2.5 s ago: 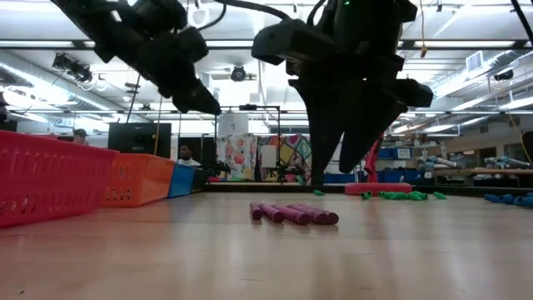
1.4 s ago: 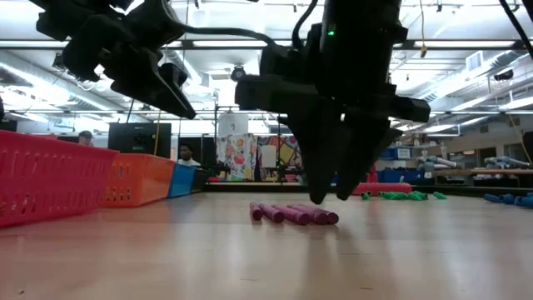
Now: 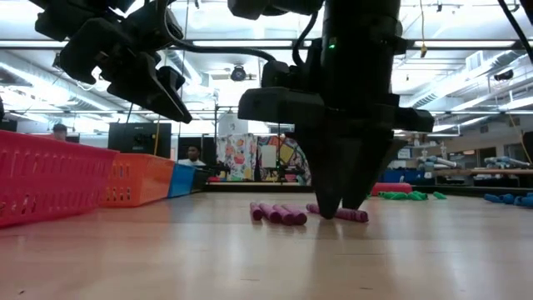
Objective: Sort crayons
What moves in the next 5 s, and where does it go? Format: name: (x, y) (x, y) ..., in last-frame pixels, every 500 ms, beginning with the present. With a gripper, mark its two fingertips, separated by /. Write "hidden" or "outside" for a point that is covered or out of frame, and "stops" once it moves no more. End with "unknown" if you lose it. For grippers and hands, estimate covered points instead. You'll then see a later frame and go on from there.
purple crayon: (337, 213) (337, 213) (313, 187) (282, 129) (255, 61) (231, 4) hidden hidden (212, 49) (207, 102) (197, 131)
robot's left gripper: (189, 121)/(179, 118) (187, 123)/(177, 120) (186, 123)/(178, 119) (203, 88)/(192, 80) (219, 27)/(205, 12) outside outside outside (222, 21)/(219, 17) (215, 109)/(215, 107) (200, 133)/(202, 132)
robot's right gripper: (336, 220)/(355, 215) (350, 220)/(351, 220) (323, 198)/(326, 198) (258, 92)/(261, 92) (243, 31)/(245, 32) outside/(233, 1) outside outside (204, 10)/(229, 18) (266, 104)/(287, 104) (246, 119)/(269, 120)

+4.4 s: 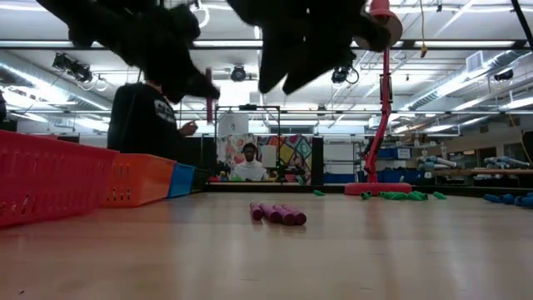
purple crayon: (209, 95) (201, 129) (181, 140) (173, 152) hidden hidden hidden hidden hidden hidden hidden
robot's left gripper: (218, 96)/(218, 93) (206, 128)/(208, 128) (185, 140)/(187, 139) (182, 157)/(184, 157) (179, 174)/(181, 174) (169, 177)/(172, 177) (168, 178)/(173, 177) (183, 148)/(188, 146) (209, 123)/(212, 120) (196, 111)/(195, 106) (192, 104)/(189, 98)
robot's right gripper: (265, 90)/(286, 90) (252, 117)/(275, 117) (224, 125)/(248, 126) (217, 122)/(241, 124) (215, 123)/(240, 125) (203, 114)/(228, 118) (200, 113)/(226, 117) (203, 115)/(229, 119) (254, 172)/(274, 171) (289, 197)/(310, 196) (292, 203)/(314, 202)

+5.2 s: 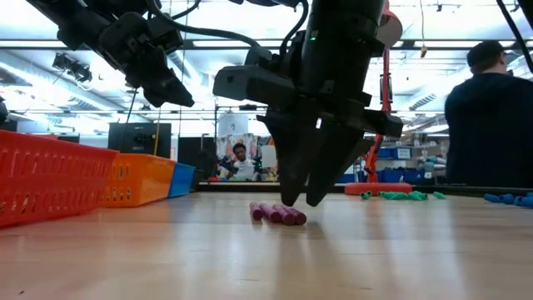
purple crayon: (293, 214) (321, 213) (327, 213) (328, 213) (298, 168) (247, 93) (209, 42) (190, 26) (170, 10) (166, 7) (178, 40)
purple crayon: (283, 214) (286, 214) (290, 214) (294, 214) stops
robot's left gripper: (192, 104)/(189, 98) (192, 105)/(189, 98) (190, 106)/(187, 100) (183, 114)/(180, 108) (190, 94)/(185, 88) (191, 76)/(181, 68) (179, 39)/(164, 28) outside outside outside (180, 16)/(175, 11)
robot's right gripper: (290, 203)/(312, 203) (301, 218)/(322, 217) (313, 223)/(328, 221) (323, 223)/(324, 223) (297, 183)/(299, 182) (245, 77)/(248, 77) (191, 25)/(194, 26) outside outside outside (158, 7)/(180, 14)

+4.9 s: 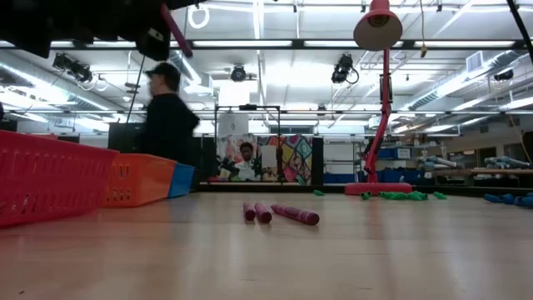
purple crayon: (173, 29) (198, 83) (187, 118) (166, 143) hidden hidden hidden hidden hidden hidden hidden
robot's left gripper: (171, 1)/outside (201, 66)/(199, 62) (192, 111)/(193, 109) (168, 143)/(171, 142) (175, 161)/(177, 160) (175, 176)/(178, 175) (173, 176)/(179, 175) (194, 145)/(200, 143) (207, 132)/(208, 128) (198, 124)/(197, 122) (184, 135)/(178, 134)
robot's right gripper: outside/(172, 5) (228, 76)/(247, 78) (251, 106)/(271, 106) (241, 110)/(262, 111) (237, 108)/(258, 109) (236, 108)/(257, 109) (235, 108)/(256, 109) (258, 145)/(278, 145) (281, 183)/(302, 183) (292, 211)/(312, 208) (329, 238)/(337, 236)

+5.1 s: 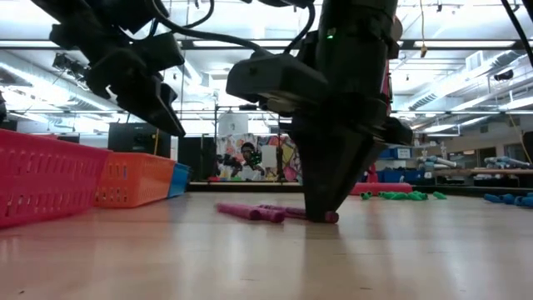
purple crayon: (300, 213) (281, 184) (259, 141) (230, 78) (202, 15) (197, 8) (194, 20) (208, 89) (195, 124) (178, 142) hidden
purple crayon: (238, 211) (178, 214) (141, 217) (139, 217) (136, 217) (132, 217) stops
robot's left gripper: (183, 135)/(177, 134) (179, 133)/(172, 130) (197, 99)/(186, 93) (200, 54)/(182, 41) (203, 7)/outside outside (200, 8)/(195, 3) (215, 90)/(213, 87) (201, 130)/(202, 129) (177, 140)/(180, 140) (165, 161)/(167, 161)
robot's right gripper: (330, 238)/(335, 237) (309, 206)/(312, 205) (261, 141)/(264, 141) (224, 51)/(228, 52) (205, 25)/(209, 26) (199, 17)/(203, 18) (192, 16)/(210, 21) (216, 78)/(235, 81) (214, 94)/(233, 97) stops

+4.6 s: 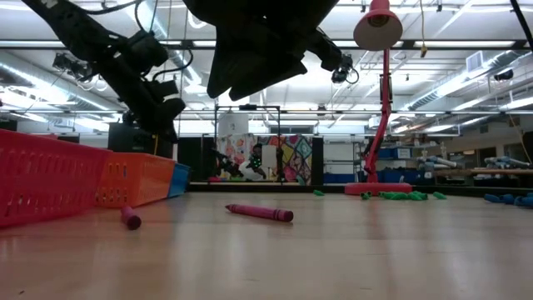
purple crayon: (260, 212) (260, 212) (260, 212) (260, 212) (260, 212) (260, 212) (260, 212) (259, 212) (255, 212) (238, 160) (219, 74)
robot's left gripper: (175, 141)/(177, 141) (162, 168)/(165, 167) (163, 178)/(165, 177) (162, 179)/(165, 178) (162, 178)/(167, 178) (169, 156)/(176, 155) (194, 128)/(198, 124) (207, 108)/(206, 103) (204, 104)/(200, 97) (192, 116)/(184, 109) (196, 81)/(181, 70)
robot's right gripper: (214, 95)/(233, 97) (211, 93)/(231, 95) (211, 92)/(231, 95) (211, 92)/(231, 95) (211, 92)/(231, 95) (216, 113)/(235, 117) (240, 182)/(259, 183) (281, 227)/(297, 223) (291, 225)/(292, 225) (265, 185)/(269, 184) (240, 83)/(243, 84)

